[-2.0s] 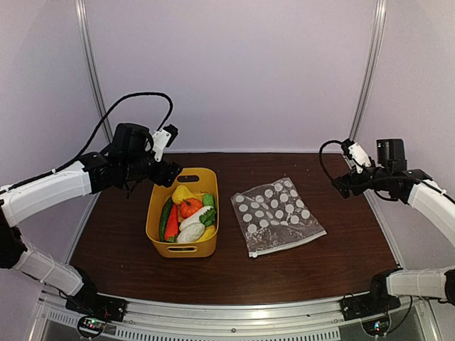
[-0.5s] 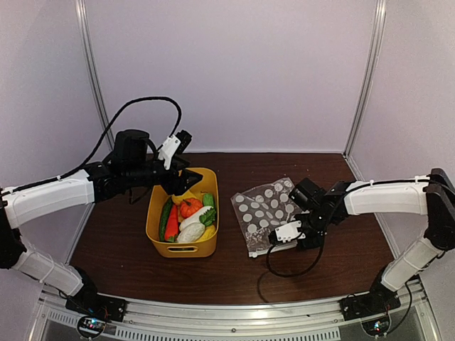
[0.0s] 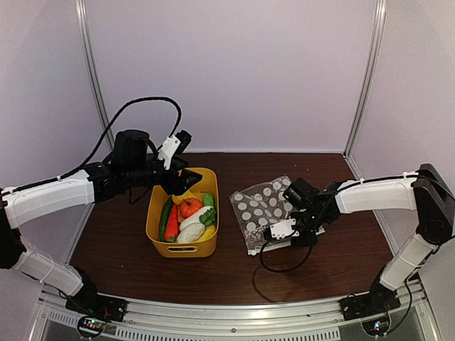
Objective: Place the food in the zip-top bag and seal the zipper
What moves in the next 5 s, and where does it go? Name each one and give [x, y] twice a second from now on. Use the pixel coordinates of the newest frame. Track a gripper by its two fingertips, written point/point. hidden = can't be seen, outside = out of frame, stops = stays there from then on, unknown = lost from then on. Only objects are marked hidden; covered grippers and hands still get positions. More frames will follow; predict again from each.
clear polka-dot zip-top bag: [274, 215] [274, 213] [281, 195] [287, 176] [286, 169] [286, 169] [289, 172] [277, 179] [276, 173] [276, 173] [282, 172]
robot's left gripper: [189, 165]/[201, 178] [188, 165]/[201, 178] [189, 163]/[201, 176] [208, 158]/[224, 168] [257, 153]/[277, 156] [275, 161]/[290, 162] [270, 166]/[270, 166] [272, 178]/[272, 178] [272, 171]/[272, 171] [272, 168]/[272, 168] [266, 187]/[267, 187]
robot's right gripper: [292, 246]/[290, 236] [290, 245]/[289, 241] [286, 216]/[286, 216] [300, 178]/[300, 177] [295, 163]/[295, 163] [292, 164]/[292, 164] [295, 165]/[295, 165] [293, 169]/[300, 164] [286, 170]/[295, 162] [287, 173]/[292, 170] [308, 157]/[308, 157]

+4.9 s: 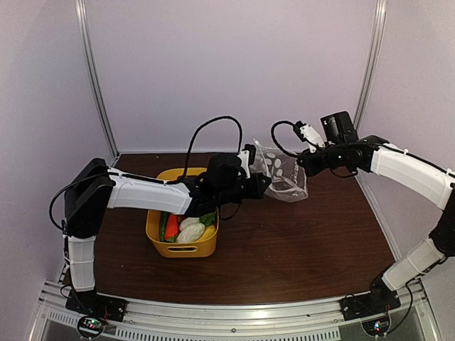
clear polka-dot zip-top bag: [279, 172] [289, 171] [313, 166] [308, 168] [303, 169] [300, 172] [300, 173] [284, 177] [280, 179] [285, 175] [288, 172]
wrinkled white cabbage with green top: [195, 229] [195, 229] [195, 229] [195, 229] [195, 229] [196, 225] [197, 172] [257, 136] [276, 139] [258, 140] [267, 135]
robot's left gripper: [269, 181]/[270, 181] [273, 189]/[273, 189] [248, 184]/[262, 190] [185, 197]/[200, 211] [179, 224]/[189, 237] [188, 227]/[194, 235] [190, 172]/[198, 181] [249, 138]/[258, 147] [273, 142]/[282, 149] [254, 144]/[264, 149] [264, 139]/[275, 140]
robot's right gripper: [299, 162]/[299, 162] [318, 155]/[319, 155] [326, 158]/[326, 157] [325, 158]/[325, 158] [322, 160]/[322, 159] [321, 162]/[321, 162] [319, 162]/[320, 162] [305, 164]/[305, 164] [297, 164]/[297, 164] [297, 163]/[297, 163] [297, 159]/[297, 159]

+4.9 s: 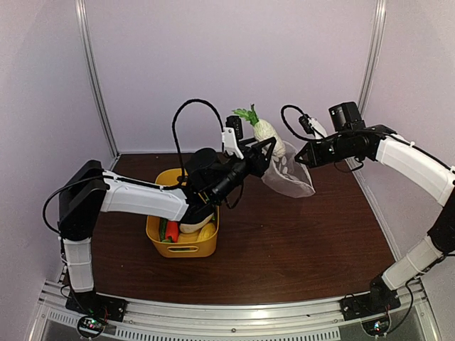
clear polka-dot zip-top bag: [287, 172] [290, 171] [305, 167] [305, 168] [308, 167] [310, 166] [308, 169] [308, 172] [307, 173] stops
wrinkled white cabbage with green top: [266, 134] [278, 143] [282, 150] [293, 163] [305, 174] [317, 186] [314, 190] [314, 193] [313, 194] stops
smooth white radish with leaves: [196, 220] [196, 220] [196, 220] [196, 220] [196, 220] [196, 220] [196, 220] [196, 220] [196, 220] [195, 218] [192, 211]
robot's left gripper: [263, 139]/[274, 140] [275, 148]/[287, 148] [276, 157]/[292, 159] [265, 144]/[294, 152] [233, 123]/[263, 138] [183, 174]/[206, 191] [184, 204]/[200, 219] [197, 202]/[206, 214] [200, 208]/[207, 219] stops
robot's right gripper: [297, 159]/[297, 159] [296, 156]/[296, 156] [298, 152]/[298, 152] [302, 152]/[303, 152] [319, 148]/[319, 148] [327, 151]/[327, 151] [326, 158]/[326, 158] stops

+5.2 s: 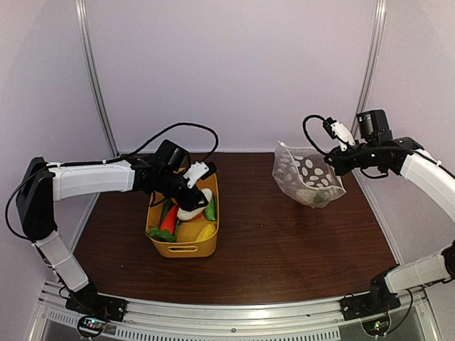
clear polka-dot zip-top bag: [306, 176] [306, 177] [304, 178] [295, 179] [289, 181] [286, 178] [289, 175] [293, 174] [297, 176] [299, 179] [299, 181]
wrinkled white cabbage with green top: [311, 197] [312, 197] [311, 198] [300, 201] [293, 203] [288, 200] [291, 198] [298, 197] [304, 199] [305, 204] [305, 206]
smooth white radish with leaves: [191, 208] [199, 168] [219, 137] [257, 132] [286, 132] [287, 145] [287, 151] [288, 156] [289, 172] [289, 188] [289, 190]
robot's left gripper: [199, 194]/[206, 204] [191, 131]/[202, 139] [213, 115]/[221, 122] [254, 105]/[261, 110] [275, 111]/[281, 115] [280, 121]/[286, 124] [268, 128]/[276, 130] [279, 140]/[290, 145] [275, 147]/[293, 154] [246, 121]/[270, 132] [179, 160]/[204, 169]
robot's right gripper: [326, 160]/[326, 160] [326, 161]/[326, 160] [321, 160]/[321, 160] [307, 160]/[308, 160] [303, 161]/[304, 161] [301, 157]/[301, 157] [303, 152]/[303, 152] [302, 151]/[302, 151] [302, 150]/[302, 150] [306, 153]/[306, 153] [311, 160]/[311, 160]

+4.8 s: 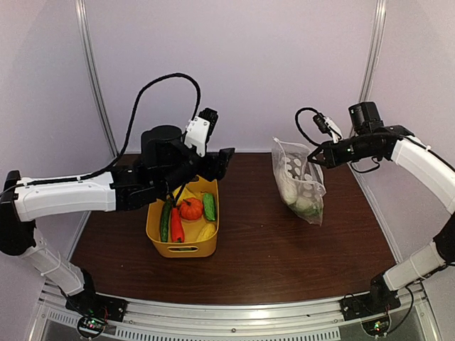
smooth white radish with leaves: [289, 190] [289, 190] [297, 192] [299, 192] [297, 192] stops
small orange pumpkin: [191, 209] [191, 209] [191, 209] [191, 209] [192, 210] [193, 210] [192, 210] [191, 208] [190, 196] [200, 170] [257, 144]
robot's left gripper: [208, 139]/[233, 150] [163, 182]/[187, 190] [173, 204]/[197, 212] [182, 203]/[205, 210] [184, 203]/[206, 209] [181, 204]/[203, 211] [182, 205]/[202, 212] [183, 205]/[201, 212] [181, 189]/[199, 195] [189, 166]/[207, 172] [251, 133]/[268, 141]

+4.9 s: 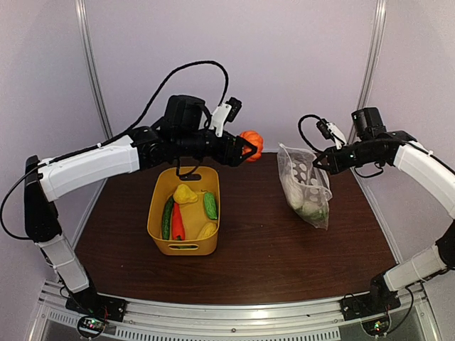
clear polka-dot zip-top bag: [304, 186] [304, 189] [300, 193] [303, 196] [308, 192] [309, 192] [308, 193] [307, 193] [307, 192] [303, 190] [300, 187]
smooth white radish with leaves: [295, 193] [293, 195] [287, 197] [292, 198] [302, 200] [303, 200] [301, 200] [300, 202] [302, 202] [295, 197] [292, 194]
small orange pumpkin: [250, 146] [288, 137] [298, 148] [300, 155] [294, 174] [298, 172] [302, 172] [303, 178] [301, 186] [298, 203] [297, 202]
robot's left gripper: [238, 142]/[255, 150] [279, 136]/[294, 141] [289, 149]/[302, 151] [291, 156]/[305, 158] [284, 176]/[299, 179] [285, 170]/[302, 174] [289, 185]/[304, 190] [294, 180]/[308, 185] [291, 182]/[309, 188] [284, 176]/[303, 183] [222, 140]/[246, 149]

